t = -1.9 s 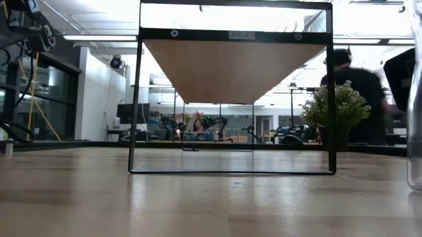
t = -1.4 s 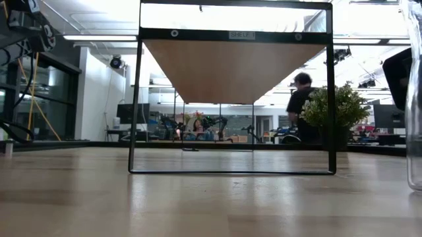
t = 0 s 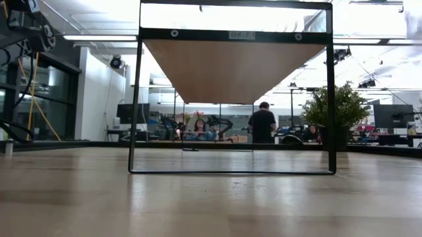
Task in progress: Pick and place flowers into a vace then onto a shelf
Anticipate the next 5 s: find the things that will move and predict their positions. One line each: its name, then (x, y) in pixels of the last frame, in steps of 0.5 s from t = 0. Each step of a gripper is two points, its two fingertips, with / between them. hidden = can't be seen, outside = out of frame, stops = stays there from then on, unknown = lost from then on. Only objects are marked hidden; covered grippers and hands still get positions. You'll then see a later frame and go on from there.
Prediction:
clear glass vase: hidden hidden hidden hidden hidden hidden (252, 25) (240, 43) (225, 50) hidden hidden
purple flower bunch: hidden hidden hidden hidden hidden hidden hidden hidden (220, 1) (214, 8) (212, 12)
robot's right gripper: outside outside outside outside outside outside (235, 11)/(241, 17) (231, 24)/(236, 29) (221, 35)/(226, 41) (216, 48)/(222, 52) (216, 50)/(223, 54)

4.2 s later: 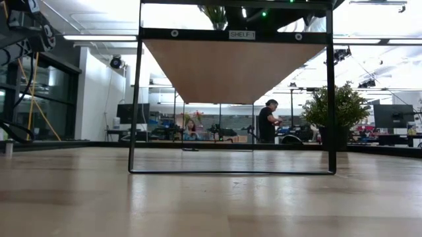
purple flower bunch: (215, 5) (213, 10) (211, 15) stops
robot's right gripper: (218, 42)/(224, 47) (217, 49)/(224, 54) (216, 54)/(222, 58) (212, 57)/(218, 62) (212, 60)/(220, 64) (212, 61)/(220, 65) stops

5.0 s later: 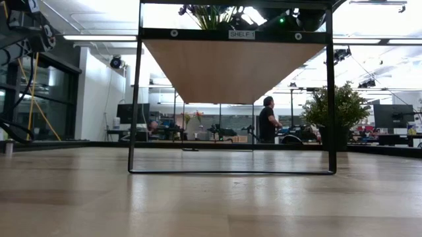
robot's right gripper: (209, 61)/(221, 69) (208, 61)/(222, 70) (208, 61)/(223, 70) (217, 52)/(230, 62) (223, 44)/(236, 56) (230, 33)/(241, 46) (251, 34)/(261, 49) (273, 6)/(278, 28) outside/(281, 1) outside outside

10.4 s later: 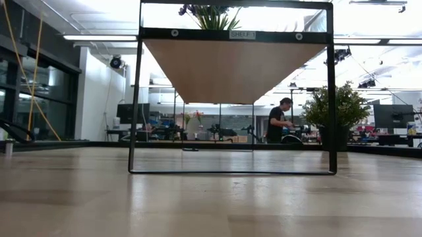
robot's left gripper: outside outside outside outside outside outside outside outside outside (23, 75)/outside outside

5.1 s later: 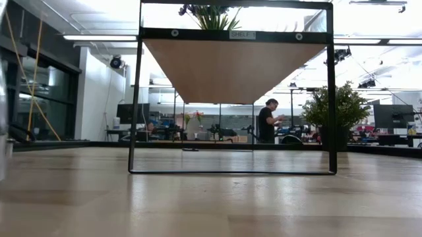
robot's left gripper: outside outside outside outside outside outside outside (7, 64)/outside (6, 70)/outside (3, 78)/outside (10, 73)/outside

